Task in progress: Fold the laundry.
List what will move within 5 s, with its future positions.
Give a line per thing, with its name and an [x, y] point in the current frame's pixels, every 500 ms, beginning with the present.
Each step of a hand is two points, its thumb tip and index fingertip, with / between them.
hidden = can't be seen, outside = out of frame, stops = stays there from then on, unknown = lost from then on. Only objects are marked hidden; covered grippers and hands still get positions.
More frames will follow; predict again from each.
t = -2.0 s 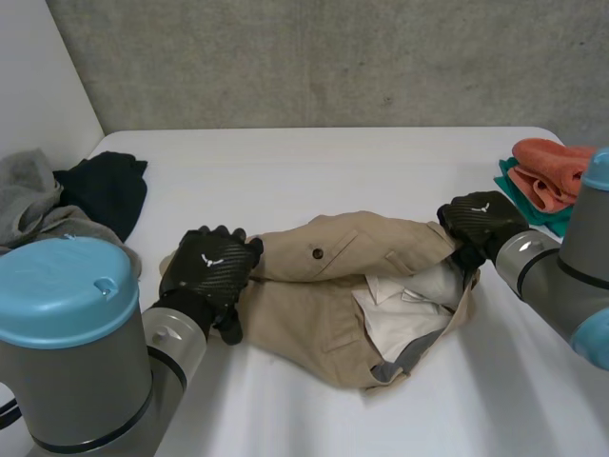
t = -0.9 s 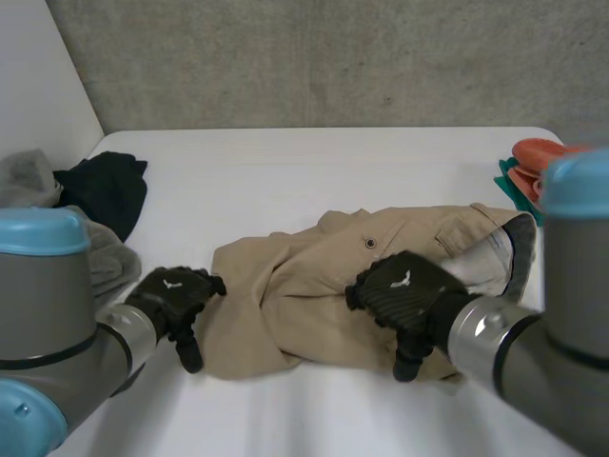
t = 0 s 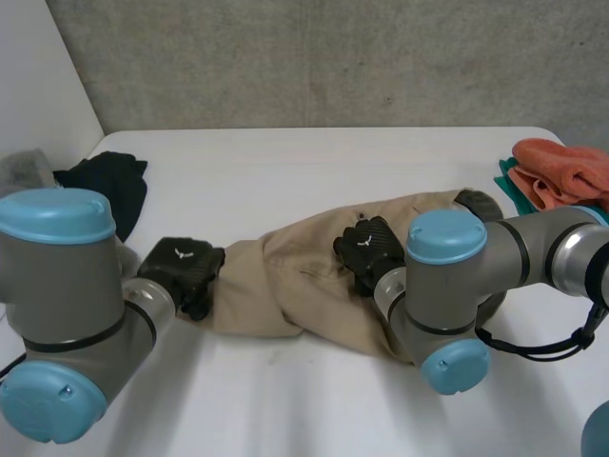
khaki shorts: [349, 272] [366, 195] [314, 157] [317, 195] [320, 232] [320, 246] [319, 239] [331, 256] [352, 290] [352, 284] [347, 268]
left black-gloved robot hand: [199, 315]/[217, 271] [167, 192]/[177, 152] [38, 33]/[59, 14] [107, 183]/[132, 135] [177, 333]/[206, 256] [219, 381]/[243, 306] [226, 337]/[243, 278] [216, 306]/[238, 248] [204, 293]/[237, 230] [207, 321]/[240, 248] [230, 248]/[246, 200]
right black-gloved robot hand: [363, 290]/[338, 248] [433, 131]/[415, 93] [523, 25]/[499, 13] [498, 130]/[464, 98] [473, 236]/[429, 183] [456, 279]/[418, 233] [449, 276]/[419, 240] [457, 286]/[428, 251] [474, 305]/[446, 271] [451, 288]/[418, 247] [444, 242]/[414, 200]

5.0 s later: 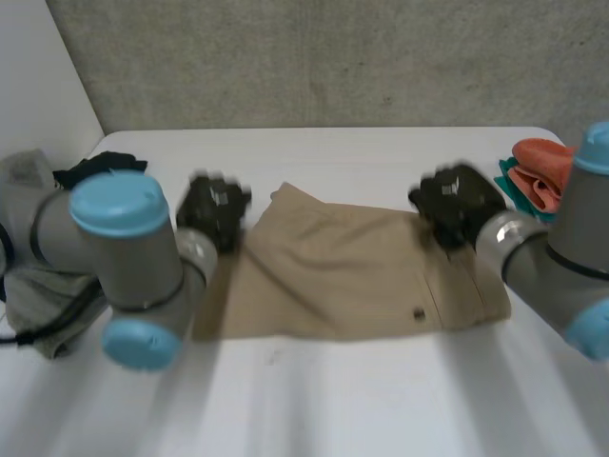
khaki shorts: [347, 268] [318, 120] [299, 257] [310, 309] [319, 264] [320, 274] [324, 271] [322, 275] [306, 293] [303, 297] [303, 297]
left black-gloved robot hand: [230, 248]/[246, 200] outside [190, 334]/[204, 293] [199, 358]/[213, 327] [225, 227]/[246, 162] [220, 254]/[244, 159] [212, 264]/[235, 167] [199, 267]/[216, 167] [242, 286]/[265, 185] [268, 297]/[317, 184] [291, 306]/[368, 179]
right black-gloved robot hand: [444, 242]/[414, 200] outside [421, 304]/[384, 263] [449, 355]/[411, 315] [425, 264]/[403, 207] [447, 322]/[420, 255] [448, 285]/[427, 241] [316, 295]/[286, 247] [351, 294]/[320, 215] [345, 308]/[319, 232] [330, 326]/[309, 261]

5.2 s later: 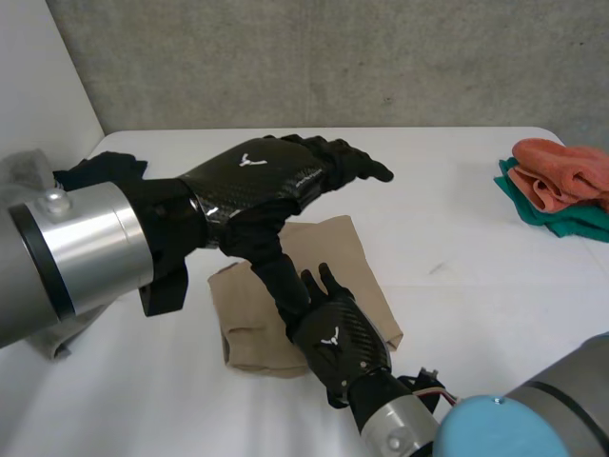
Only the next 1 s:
khaki shorts: [303, 297] [313, 255] [324, 212]
left black-gloved robot hand: [300, 309]/[389, 177] [292, 292]/[375, 161] [285, 275]/[360, 145]
right black-gloved robot hand: [324, 333]/[305, 273] [330, 277]/[314, 224] [337, 220]/[322, 175]

